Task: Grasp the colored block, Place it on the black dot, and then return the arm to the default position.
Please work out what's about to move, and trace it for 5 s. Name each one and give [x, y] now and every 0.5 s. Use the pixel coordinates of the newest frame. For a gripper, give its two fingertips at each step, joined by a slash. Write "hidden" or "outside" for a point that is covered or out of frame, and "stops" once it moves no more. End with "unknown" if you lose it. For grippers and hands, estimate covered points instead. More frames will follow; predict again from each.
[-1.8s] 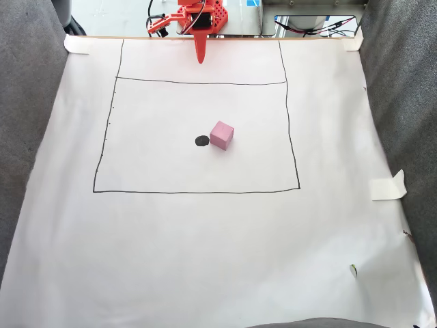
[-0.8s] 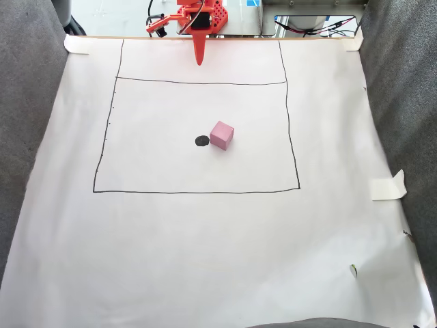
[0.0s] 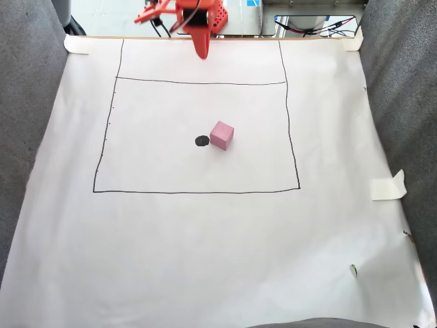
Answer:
gripper: [203, 59]/[203, 59] [207, 104]/[207, 104] [222, 121]/[222, 121] [229, 125]/[229, 125] [224, 116]/[223, 116] [216, 124]/[216, 124] [221, 123]/[221, 123] [221, 126]/[221, 126] [224, 122]/[208, 142] [230, 115]/[214, 139] [226, 118]/[210, 143]

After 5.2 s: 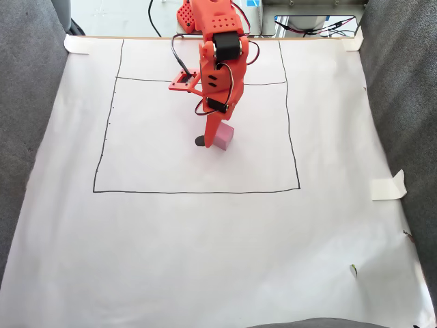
pink cube: [222, 135] [226, 131] [225, 128] [215, 125] [202, 127] [200, 130] [199, 131] [199, 134] stops
gripper: [226, 119]/[212, 143] [226, 120]/[220, 131] [225, 117]/[221, 123] [214, 116]/[209, 122] [204, 119]/[199, 124] [202, 122]/[197, 127] [200, 122]/[195, 127] [201, 125]/[196, 130] [201, 126]/[196, 131] [201, 125]/[192, 135] [198, 122]/[181, 143]

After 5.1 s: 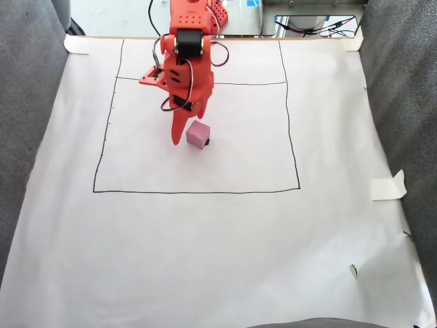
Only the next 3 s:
gripper: [199, 119]/[181, 141] [205, 101]/[193, 114] [209, 65]/[209, 66] [200, 48]/[200, 48] [192, 61]/[192, 61] [196, 71]/[196, 71] [198, 66]/[198, 66]

